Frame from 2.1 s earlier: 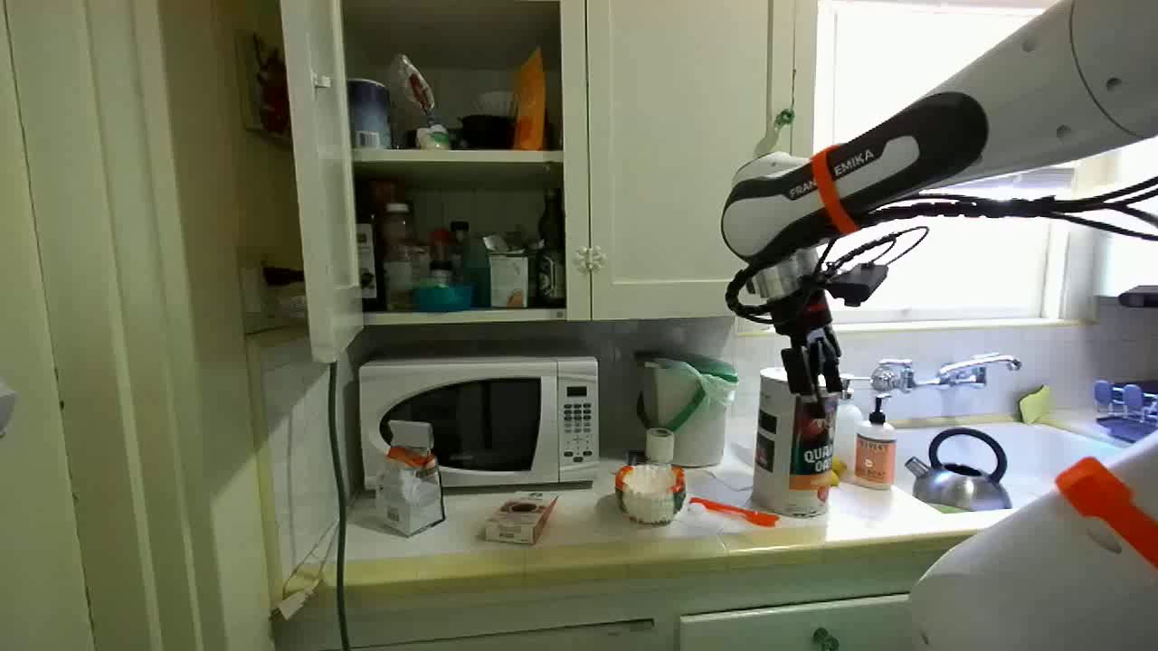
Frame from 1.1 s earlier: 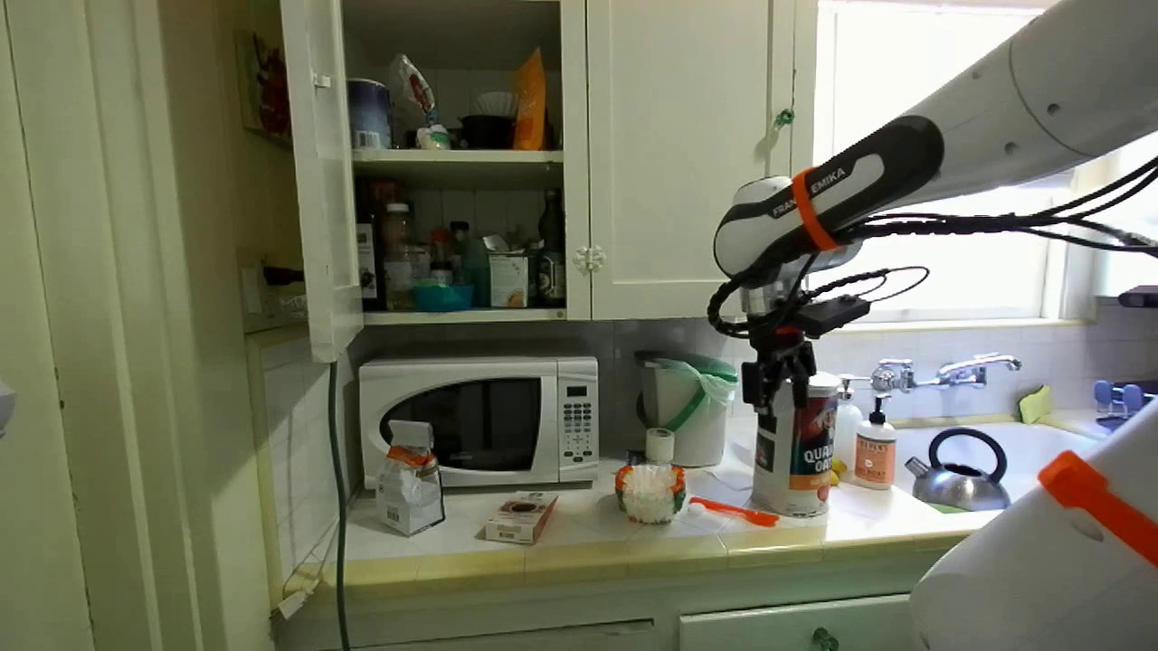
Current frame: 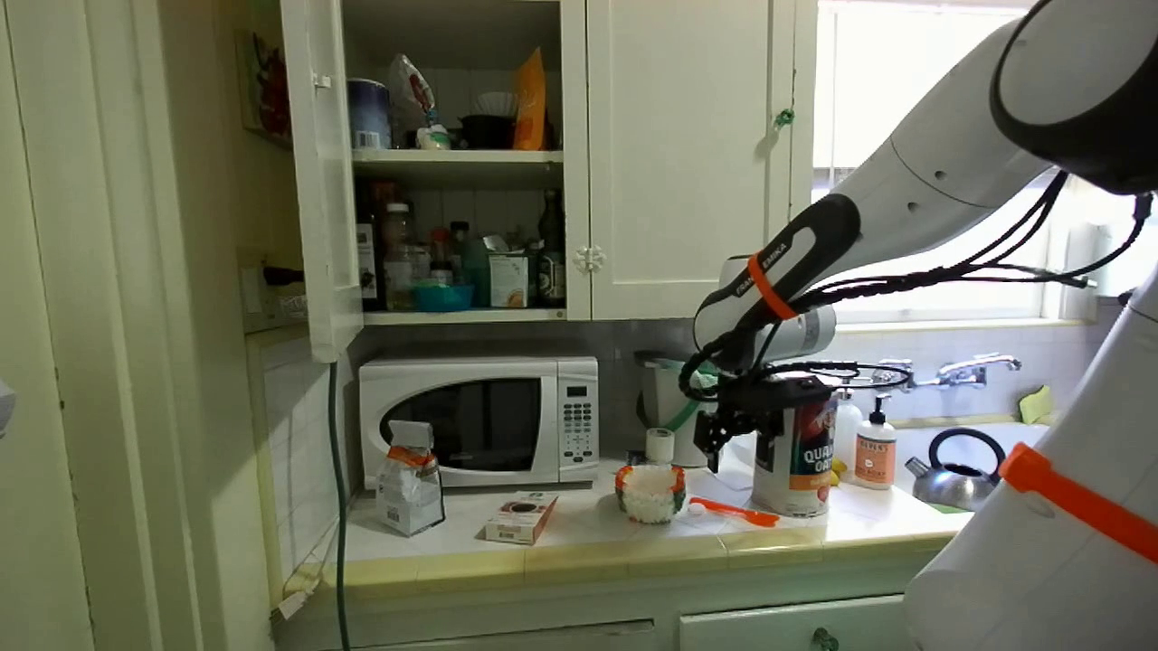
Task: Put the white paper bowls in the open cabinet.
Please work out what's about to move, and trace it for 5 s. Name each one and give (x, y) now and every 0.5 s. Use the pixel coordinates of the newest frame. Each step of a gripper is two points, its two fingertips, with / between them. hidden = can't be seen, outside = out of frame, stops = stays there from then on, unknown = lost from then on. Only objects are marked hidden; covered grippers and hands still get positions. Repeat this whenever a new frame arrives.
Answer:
white paper bowls with orange rim: (650, 494) (650, 494) (649, 494) (646, 494) (604, 448) (551, 390) (502, 295) (468, 216) (455, 190) (436, 149) (445, 80)
gripper: (760, 461)/(716, 472) (723, 479)/(675, 475) (698, 500)/(671, 492) (681, 499)/(672, 496) (651, 483)/(646, 482) (593, 405)/(589, 404) (537, 300)/(532, 298) (505, 219)/(500, 217) (504, 224)/(499, 222) (471, 164)/(467, 162) (483, 97)/(479, 95)

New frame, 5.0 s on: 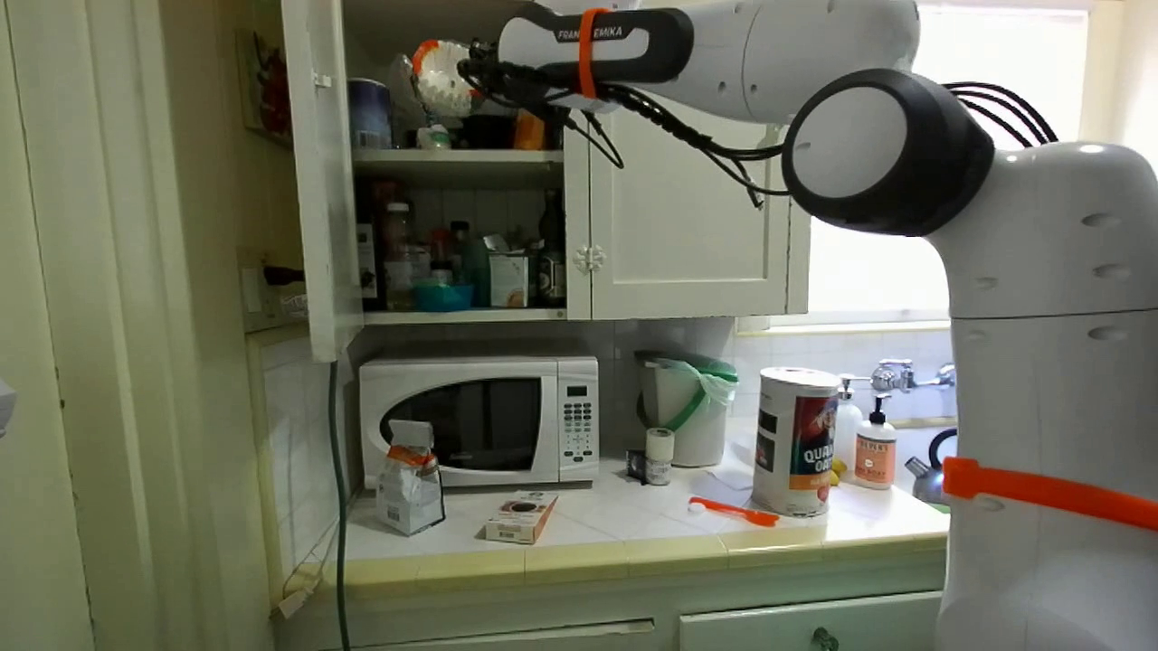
white paper bowls with orange rim: (445, 80) (462, 98) (471, 106) (472, 110) stops
gripper: (483, 97)/(479, 95) (495, 118)/(491, 115) (503, 124)/(499, 122) (505, 131)/(491, 123) (515, 137)/(479, 115) (509, 107)/(469, 78) (479, 57)/(446, 31) (468, 62)/(458, 55) (471, 87)/(470, 87) (515, 98)/(515, 97) (492, 92)/(492, 92)

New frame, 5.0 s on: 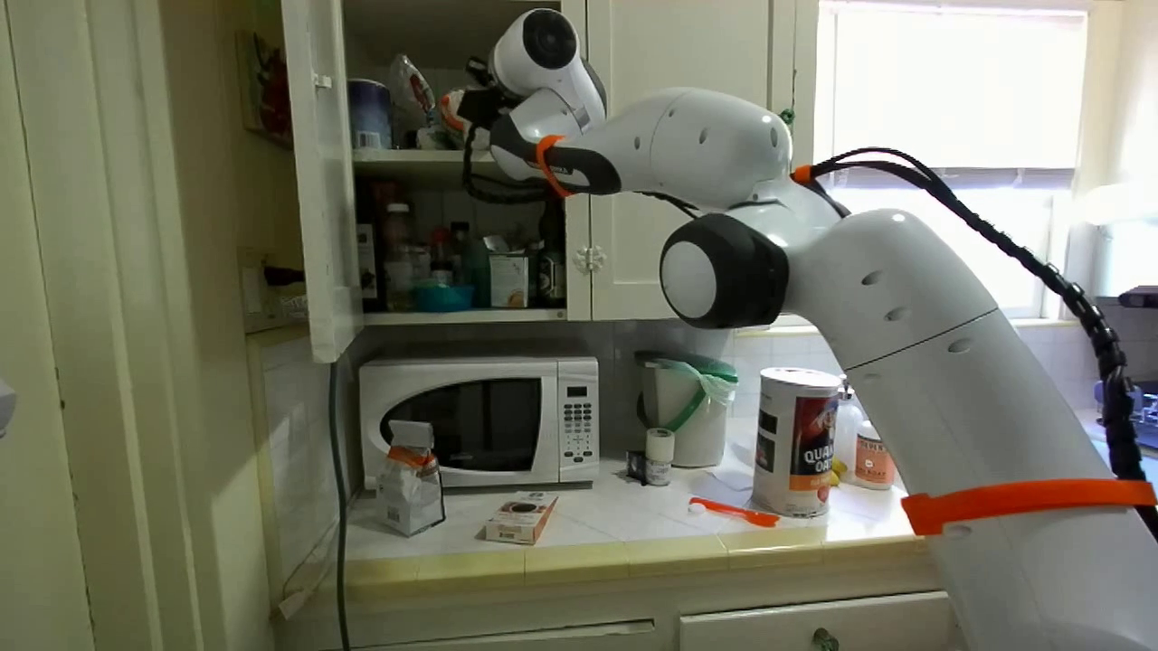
gripper: (492, 92)/(492, 92) (478, 83)/(478, 83) (503, 100)/(502, 99) (486, 67)/(486, 66) (476, 71)/(476, 71) (493, 93)/(493, 93) (507, 115)/(507, 115) (488, 79)/(488, 79) (482, 63)/(482, 62) (496, 52)/(495, 52) (543, 66)/(542, 66)

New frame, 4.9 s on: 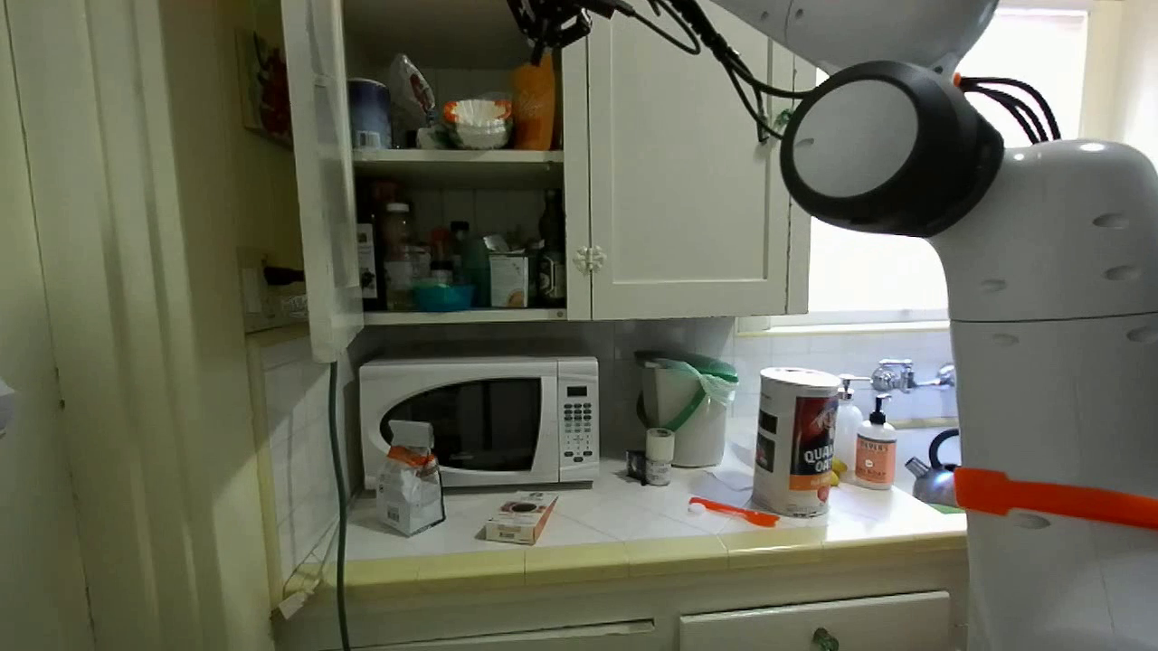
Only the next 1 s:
gripper: (539, 64)/(538, 63) (556, 76)/(554, 75) (585, 65)/(548, 44)

